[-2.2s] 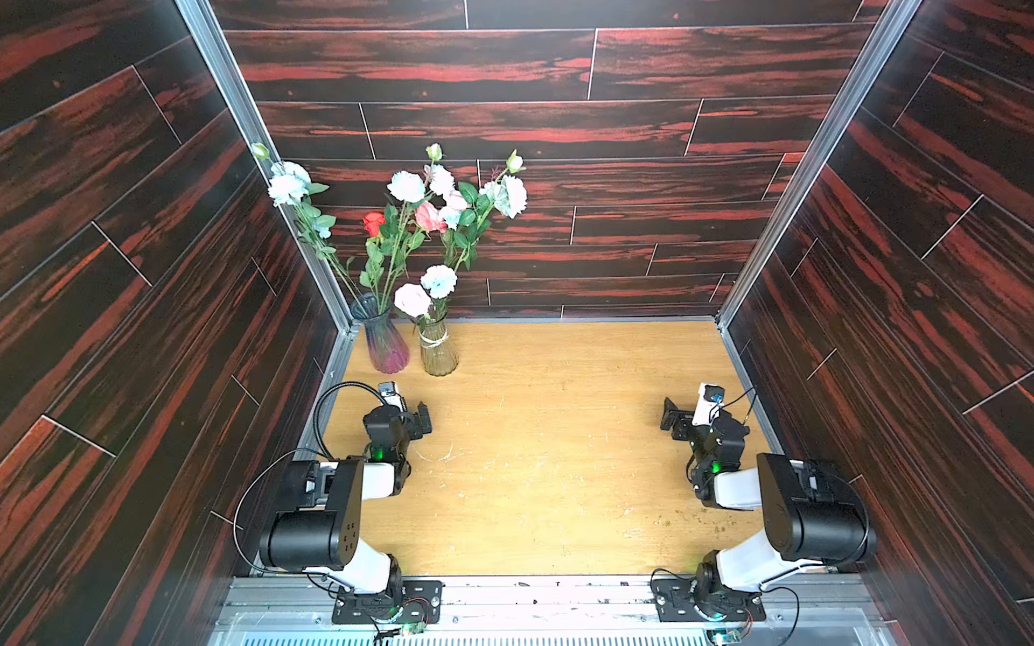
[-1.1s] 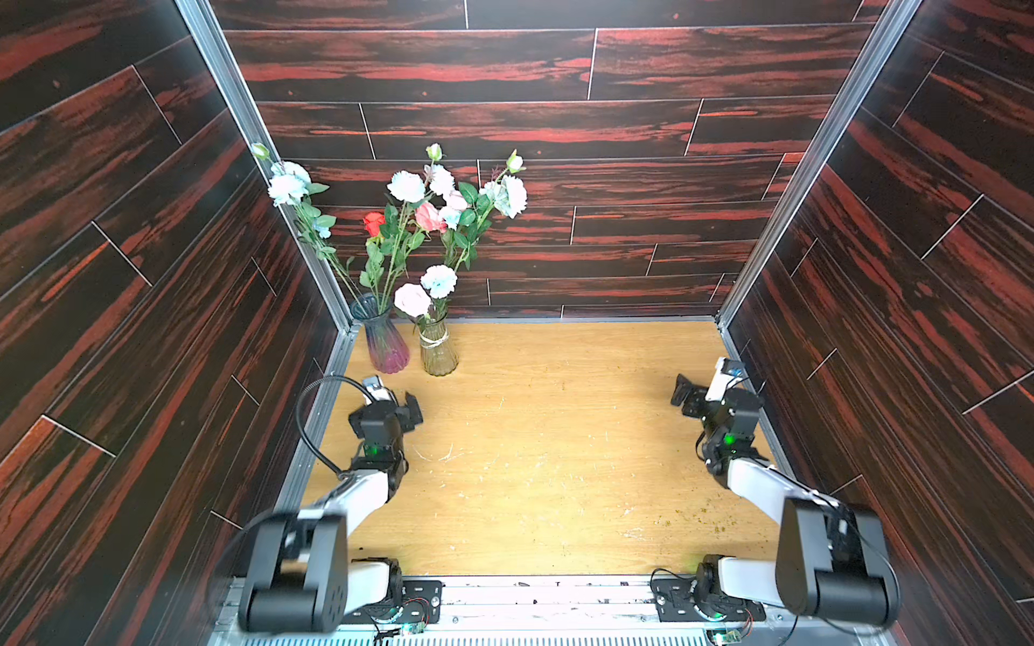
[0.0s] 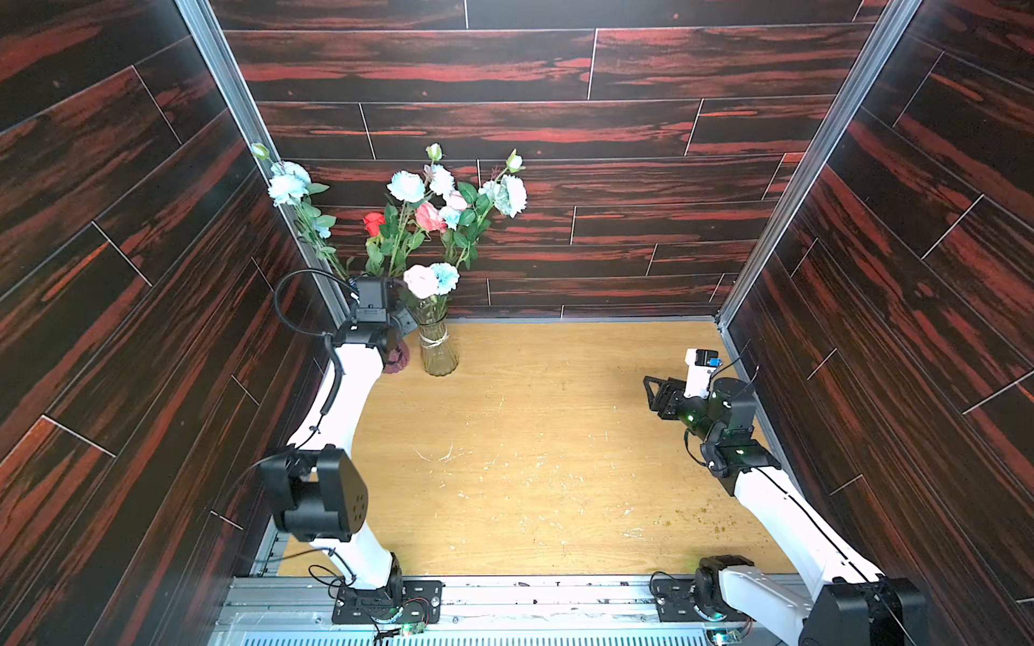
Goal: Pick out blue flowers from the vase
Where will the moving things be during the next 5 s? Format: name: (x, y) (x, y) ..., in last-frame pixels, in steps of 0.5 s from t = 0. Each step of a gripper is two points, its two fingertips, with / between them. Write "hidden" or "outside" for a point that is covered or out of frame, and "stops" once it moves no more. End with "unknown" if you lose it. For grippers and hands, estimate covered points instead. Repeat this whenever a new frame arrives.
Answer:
clear glass vase: (435, 344) (435, 344) (435, 344) (435, 344) (440, 347) (458, 362) (495, 394) (530, 430) (549, 452) stops
pale blue leafy rose stem: (478, 231) (478, 231) (478, 231) (480, 232) (486, 235) (509, 250) (564, 286) (634, 335) (682, 405) (682, 397) (682, 390)
pale blue carnation: (449, 247) (449, 247) (449, 247) (450, 249) (452, 256) (472, 275) (518, 309) (566, 351) (606, 394) stops
white carnation: (439, 287) (439, 287) (439, 288) (441, 290) (444, 294) (463, 310) (502, 349) (539, 398) (564, 437) (570, 432) (576, 432)
large pinkish white flower: (423, 292) (433, 302) (436, 305) (437, 307) (443, 313) (463, 332) (493, 377) (516, 435) (535, 482) (542, 471) (547, 468)
pale pink rose: (451, 236) (451, 236) (451, 236) (453, 237) (458, 240) (479, 254) (530, 285) (589, 323) (641, 371) (642, 367) (641, 363)
robot's left gripper: (383, 328)/(405, 314) (391, 328)/(409, 315) (402, 327)/(418, 315) (410, 324)/(418, 318) (419, 322)/(422, 319) (437, 338)/(440, 335) (479, 369)/(482, 367) (514, 403)/(519, 402) (535, 432)/(540, 432) (539, 431)/(543, 431) (534, 419)/(556, 417)

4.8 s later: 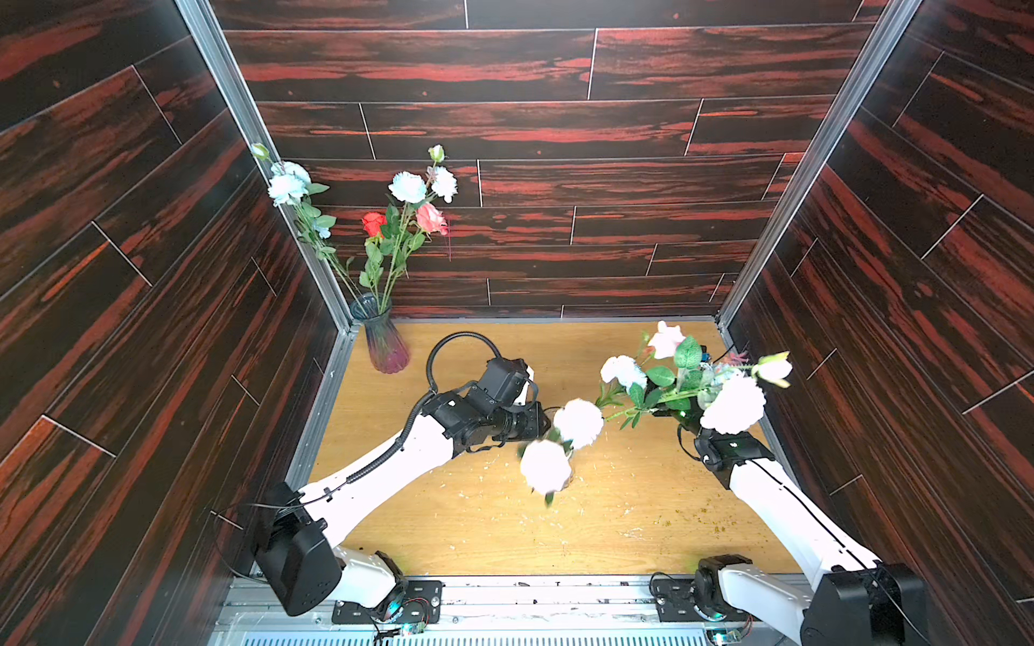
pale blue leafy rose stem: (682, 392) (682, 386) (682, 386) (682, 386) (682, 386) (682, 386) (682, 386) (682, 386) (680, 381) (676, 374) (672, 356)
robot's left gripper: (539, 426)/(550, 425) (510, 407)/(535, 406) (468, 427)/(495, 431) (460, 428)/(485, 432) (476, 426)/(501, 429) (464, 425)/(490, 427) stops
robot's right gripper: (633, 376)/(659, 377) (638, 376)/(662, 377) (646, 404)/(663, 406) (602, 459)/(612, 452) (568, 480)/(577, 472) (618, 466)/(631, 451) (610, 442)/(623, 432) (588, 438)/(595, 432) (587, 434)/(592, 429) (588, 427)/(595, 422) (586, 417)/(588, 415)

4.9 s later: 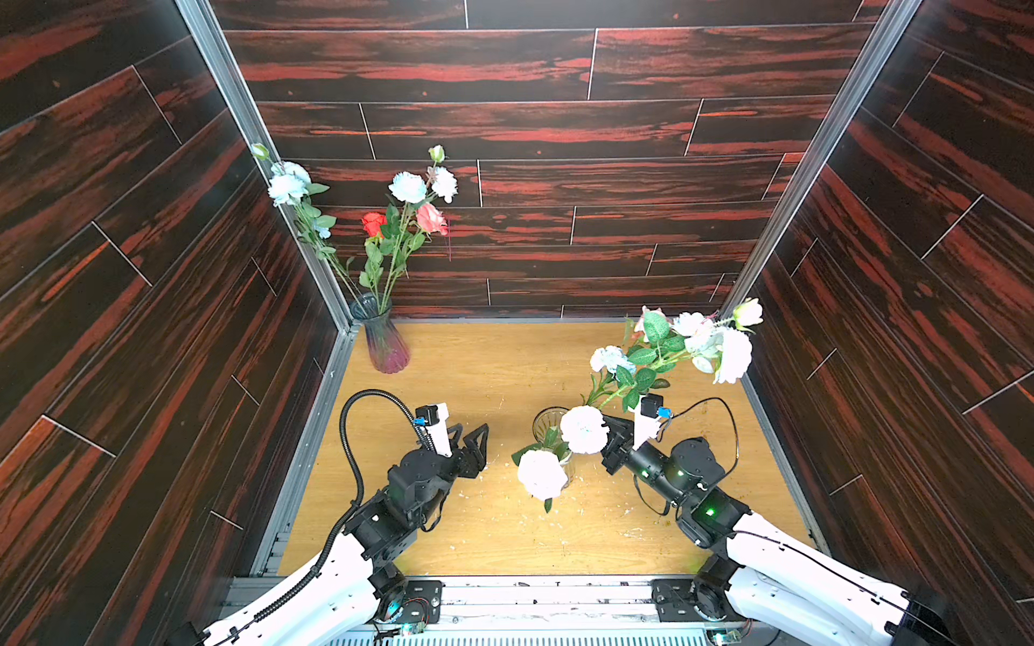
pale blue leafy rose stem: (670, 360) (685, 326) (690, 266) (687, 184) (601, 145) (553, 176) (544, 184) (521, 222) (488, 281) (454, 339) (441, 374)
robot's left gripper: (462, 426)/(486, 427) (462, 426)/(486, 427) (465, 425)/(493, 426) (463, 340)/(506, 349) (465, 301)/(504, 314) (499, 311)/(525, 327) (514, 328)/(524, 336) (524, 335)/(524, 336) (496, 340)/(498, 340) (448, 399)/(450, 399) (435, 414)/(437, 414)
robot's right gripper: (585, 417)/(588, 415) (594, 394)/(595, 393) (593, 365)/(594, 364) (597, 312)/(598, 311) (555, 289)/(556, 288) (531, 311)/(531, 310) (521, 319)/(522, 318) (521, 319)/(521, 318) (527, 332)/(540, 315) (606, 357)/(617, 321) (656, 381)/(677, 348)

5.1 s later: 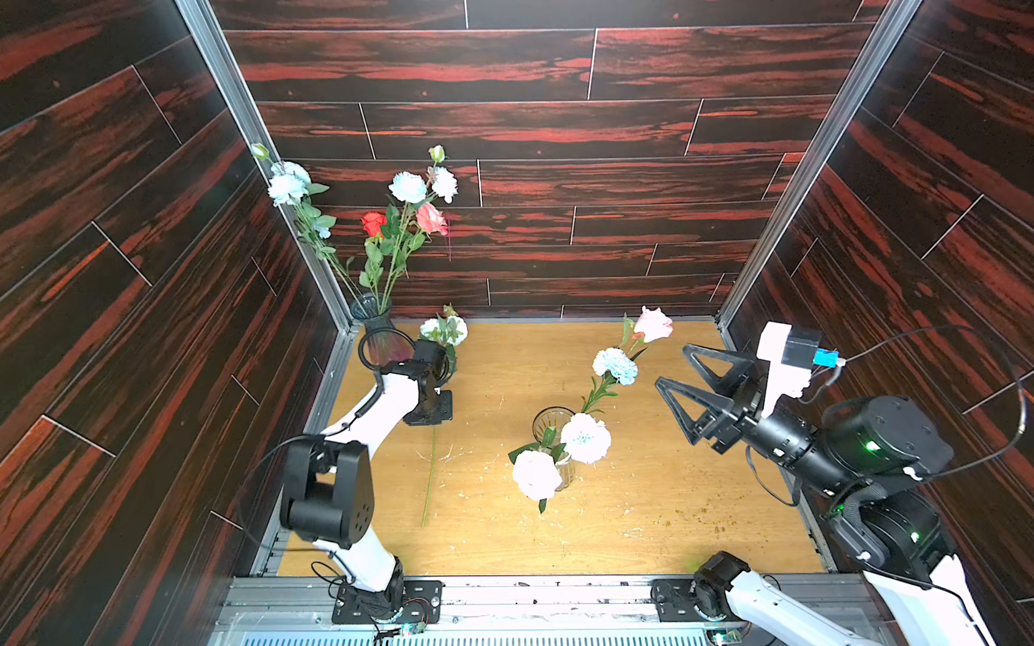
pale blue carnation: (603, 386) (603, 386) (603, 386) (603, 386) (603, 386) (603, 386) (602, 385) (597, 379) (584, 369) stops
white carnation: (580, 443) (580, 443) (580, 443) (580, 443) (580, 443) (580, 443) (577, 437) (565, 411) (537, 384) (518, 385) (513, 393)
large pinkish white flower: (538, 470) (538, 470) (538, 470) (538, 470) (538, 470) (538, 470) (537, 469) (530, 463) (525, 459) (515, 454) (509, 452)
pale pink rose: (633, 349) (633, 349) (633, 349) (633, 349) (633, 349) (633, 349) (631, 347) (621, 338) (610, 333) stops
robot's left gripper: (436, 419)/(438, 419) (437, 434)/(438, 434) (444, 437)/(445, 437) (428, 440)/(452, 438) (453, 389)/(481, 389) (460, 404)/(487, 408) (470, 407)/(495, 413) (475, 410)/(498, 416) (477, 412)/(500, 418) (478, 412)/(501, 418) (497, 401)/(519, 408)
robot's right gripper: (656, 378)/(680, 348) (653, 371)/(681, 345) (652, 370)/(679, 344) (648, 369)/(676, 343) (636, 386)/(661, 367) (607, 440)/(626, 428) (572, 461)/(586, 447) (557, 421)/(575, 408) (533, 392)/(552, 380) (537, 409)/(555, 397) (542, 420)/(553, 412)

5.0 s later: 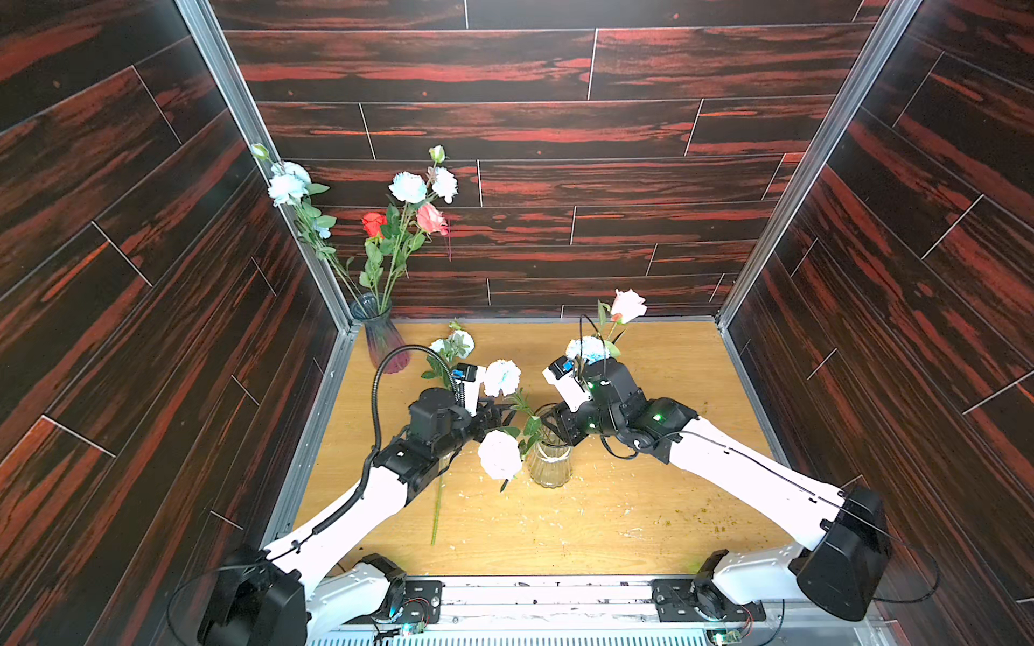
pale blue carnation: (580, 371) (578, 371) (580, 370) (590, 350) (603, 301) (601, 319) (625, 352) (597, 328) (610, 352) (615, 360) (610, 377)
white carnation: (512, 392) (525, 394) (536, 376) (546, 351) (563, 268) (555, 272) (559, 299) (552, 309) (557, 306) (558, 316) (554, 340)
pale pink rose: (612, 334) (614, 334) (611, 333) (622, 327) (631, 325) (620, 330) (612, 333) stops
robot's left gripper: (495, 401)/(517, 408) (511, 391)/(532, 398) (514, 393)/(535, 400) (504, 389)/(528, 398) (499, 316)/(532, 335) (503, 331)/(531, 352) (482, 334)/(510, 352) (477, 341)/(505, 356) stops
robot's right gripper: (542, 420)/(553, 411) (539, 425)/(550, 416) (542, 420)/(543, 419) (549, 398)/(550, 397) (554, 311)/(555, 310) (541, 331)/(542, 330) (553, 348)/(554, 347) (547, 359)/(547, 359) (554, 354)/(555, 353) (562, 347)/(563, 346) (555, 385)/(555, 384)

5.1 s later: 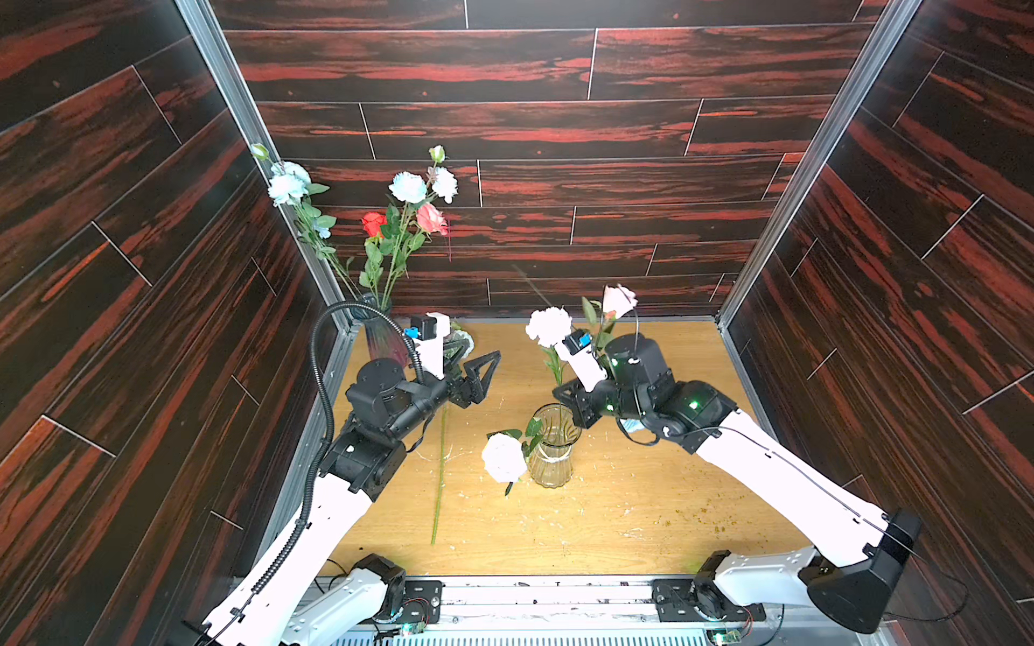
pale blue carnation: (607, 383) (586, 429) (581, 430) (582, 432) (582, 432) (583, 431) (597, 418) (582, 375) (546, 320) (524, 305) (520, 326)
white carnation: (553, 347) (531, 373) (527, 376) (527, 376) (527, 376) (527, 376) (527, 376) (527, 376) (526, 377) (518, 385) (517, 386)
robot's left gripper: (469, 342)/(499, 354) (457, 340)/(488, 349) (453, 346)/(484, 353) (451, 350)/(482, 357) (449, 351)/(480, 358) (446, 352)/(478, 359) (445, 354)/(476, 361) (426, 346)/(458, 352) (415, 332)/(443, 329) (445, 248)/(452, 231) (469, 272)/(472, 252)
robot's right gripper: (554, 393)/(555, 392) (548, 412)/(560, 403) (555, 406)/(569, 394) (572, 415)/(587, 403) (562, 412)/(576, 402) (572, 400)/(573, 399) (592, 389)/(593, 388) (587, 333)/(588, 333) (535, 290)/(536, 289) (516, 293)/(517, 292) (504, 300)/(505, 299)

